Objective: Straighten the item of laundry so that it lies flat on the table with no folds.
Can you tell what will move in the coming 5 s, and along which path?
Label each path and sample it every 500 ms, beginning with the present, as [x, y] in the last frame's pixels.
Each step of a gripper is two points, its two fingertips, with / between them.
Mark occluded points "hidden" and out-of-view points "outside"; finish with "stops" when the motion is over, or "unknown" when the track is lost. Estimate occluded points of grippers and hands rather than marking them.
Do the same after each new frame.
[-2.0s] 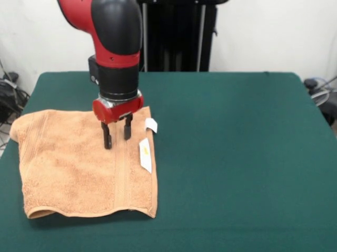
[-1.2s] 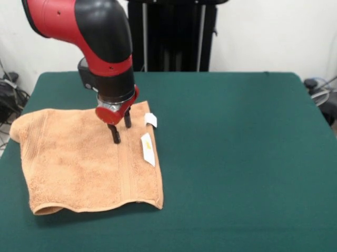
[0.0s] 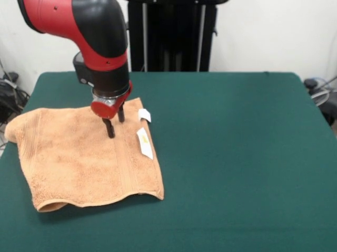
orange towel: [86, 155] [86, 152] [87, 150] [89, 148] [94, 142] [102, 132] stops
robot gripper: [112, 137]/[122, 121] [112, 130]/[115, 126] [114, 127]/[117, 123] [116, 124]/[120, 121] [123, 115]/[126, 112] [135, 100]/[138, 97] [134, 93]/[143, 83] [131, 93]/[142, 82] [130, 94]/[141, 82] [130, 94]/[140, 82] [127, 93]/[138, 81]

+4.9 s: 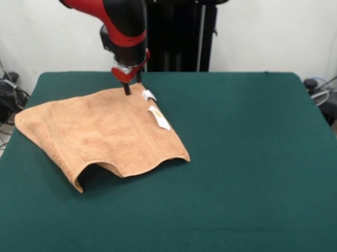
robot gripper: [128, 94]/[139, 81] [124, 92]/[137, 80] [115, 92]/[129, 82] [111, 92]/[126, 82] [110, 91]/[125, 81] [102, 79]/[118, 69] [74, 74]/[94, 65] [68, 94]/[88, 84] [82, 113]/[100, 101] [87, 116]/[105, 104] [85, 116]/[104, 103]

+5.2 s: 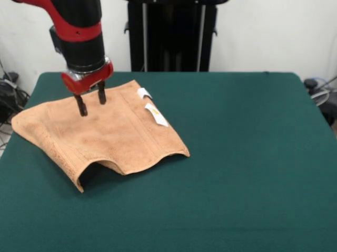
robot gripper: [84, 115]/[103, 103] [91, 118]/[108, 106] [105, 127]/[120, 113] [120, 140]/[132, 124] [126, 149]/[136, 131] [126, 150]/[136, 131] [126, 150]/[136, 131] [125, 150]/[137, 131] [126, 150]/[136, 132] [127, 150]/[134, 134] [122, 147]/[130, 133]

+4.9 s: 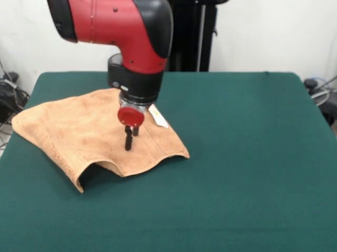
robot gripper: [128, 149]/[135, 135] [94, 137]/[107, 123] [59, 127]/[76, 112] [41, 126]/[61, 113] [45, 133]/[66, 119] [62, 143]/[82, 128] [82, 144]/[100, 128] [92, 145]/[109, 128] [100, 146]/[116, 129] [115, 152]/[129, 134] [120, 155]/[133, 137]

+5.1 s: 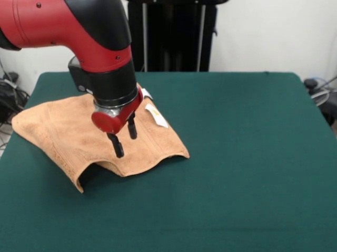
robot gripper: [121, 156]/[134, 138] [121, 151]/[134, 132] [126, 144]/[138, 124] [131, 141]/[142, 122] [112, 141]/[125, 123] [77, 138]/[93, 122] [57, 132]/[76, 117] [63, 132]/[81, 117] [75, 139]/[91, 123] [94, 148]/[108, 131] [88, 149]/[103, 134]

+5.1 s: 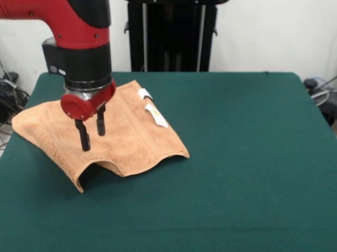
robot gripper: [86, 150]/[102, 134] [76, 144]/[93, 132] [84, 147]/[100, 134] [103, 158]/[117, 144] [114, 172]/[127, 156] [117, 183]/[131, 165] [116, 187]/[131, 166] [115, 187]/[129, 166] [110, 183]/[121, 163] [67, 148]/[83, 131] [33, 135]/[53, 120]

